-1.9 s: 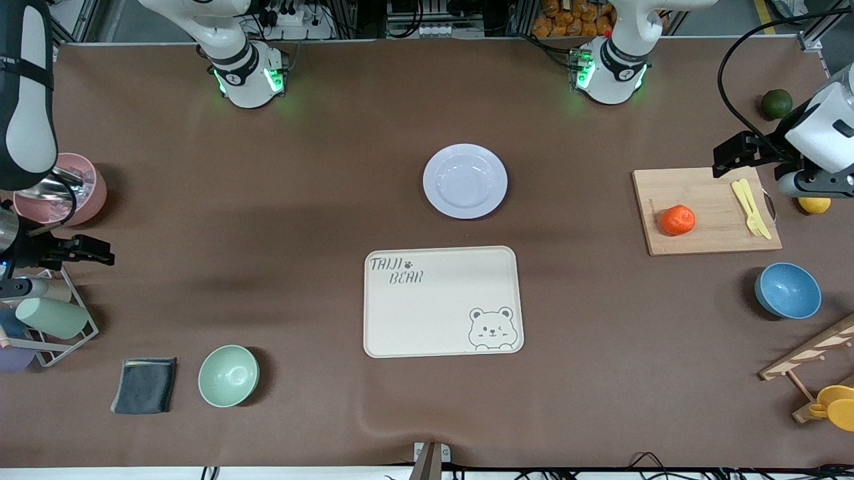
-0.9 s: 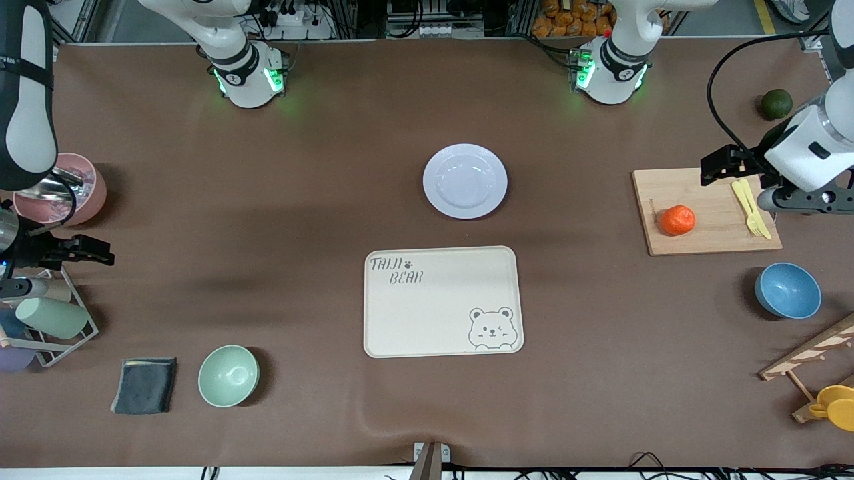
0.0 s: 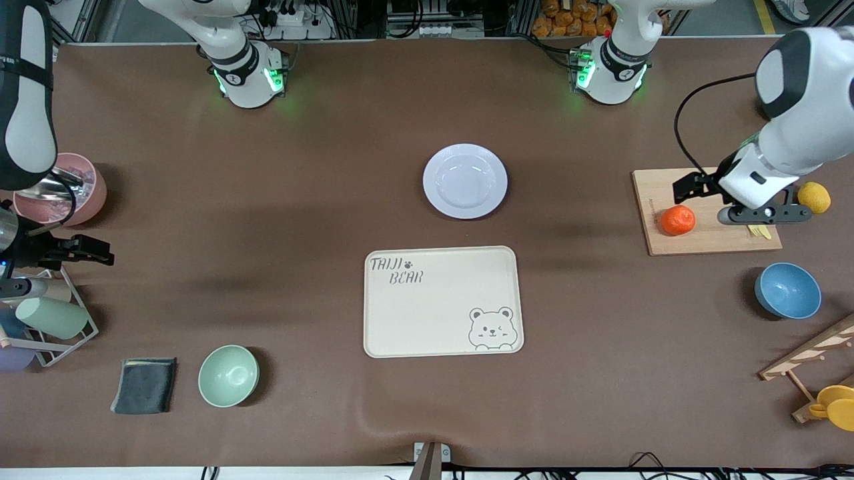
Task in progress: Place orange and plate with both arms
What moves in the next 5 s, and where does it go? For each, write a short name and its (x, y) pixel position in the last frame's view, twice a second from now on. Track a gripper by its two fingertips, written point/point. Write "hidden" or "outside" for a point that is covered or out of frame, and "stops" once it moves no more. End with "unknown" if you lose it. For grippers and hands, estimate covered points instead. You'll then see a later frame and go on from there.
robot's left gripper: (679, 200)/(724, 199) (672, 210)/(711, 206) (669, 214)/(707, 212) (679, 214)/(716, 215) (676, 214)/(712, 216) (663, 216)/(698, 220) (658, 218)/(691, 222) (666, 221)/(692, 226) (633, 205)/(661, 211) (535, 184)/(564, 186) (475, 173)/(502, 175)

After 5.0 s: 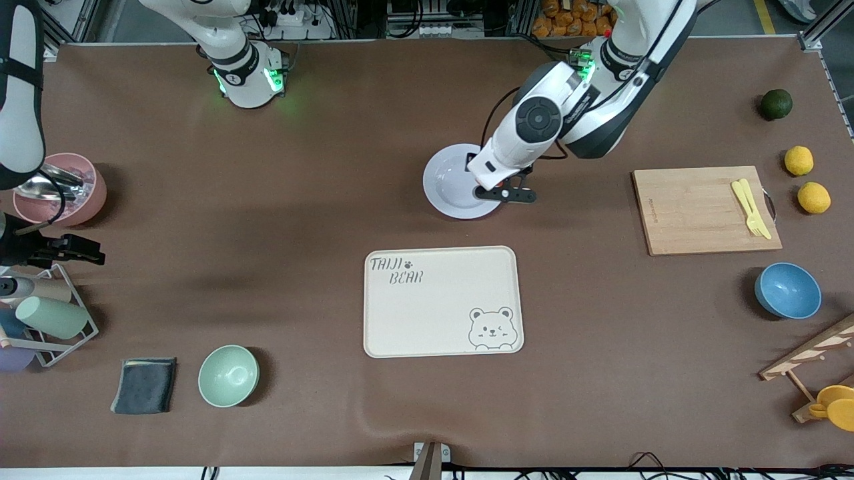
robot's left gripper: (477, 173)/(504, 175) (456, 180)/(481, 182) (449, 178)/(474, 177) (444, 178)/(478, 176) (463, 211)/(499, 206) (527, 259)/(567, 248) (604, 265)/(648, 257) (648, 232)/(696, 233) (683, 170)/(738, 174) (680, 148)/(736, 154) (682, 146)/(738, 153)
robot's right gripper: (53, 264)/(101, 260) (51, 263)/(100, 260) (51, 263)/(99, 260) (63, 265)/(111, 260) (110, 264)/(152, 257) (202, 264)/(227, 258) (295, 251)/(313, 249) (352, 231)/(368, 228) (393, 215)/(406, 210) (411, 198)/(421, 192) (435, 180)/(443, 176)

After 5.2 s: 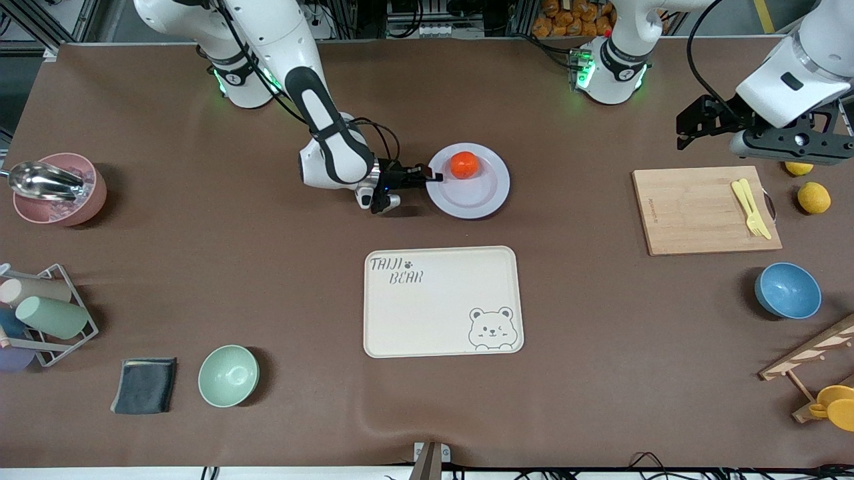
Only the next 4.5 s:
orange: (464, 165) (455, 196) (447, 239) (435, 284) (443, 295) (425, 293) (415, 295) (416, 289) stops
white round plate: (468, 180) (464, 193) (455, 235) (443, 274) (436, 290) (425, 290) (417, 290) (411, 291) stops
robot's left gripper: (681, 146)/(738, 152) (687, 139)/(745, 146) (691, 142)/(749, 148) (691, 142)/(749, 148) (690, 142)/(748, 148) (689, 142)/(747, 149) (688, 142)/(746, 149) (683, 142)/(741, 149) (693, 144)/(751, 150) (697, 145)/(755, 150)
robot's right gripper: (441, 178)/(443, 176) (438, 187)/(439, 186) (429, 218)/(430, 217) (416, 264)/(417, 264) (412, 275)/(414, 276) (394, 280)/(405, 283) (385, 281)/(404, 288) (368, 286)/(391, 289) (313, 285)/(340, 285) (190, 296)/(223, 293)

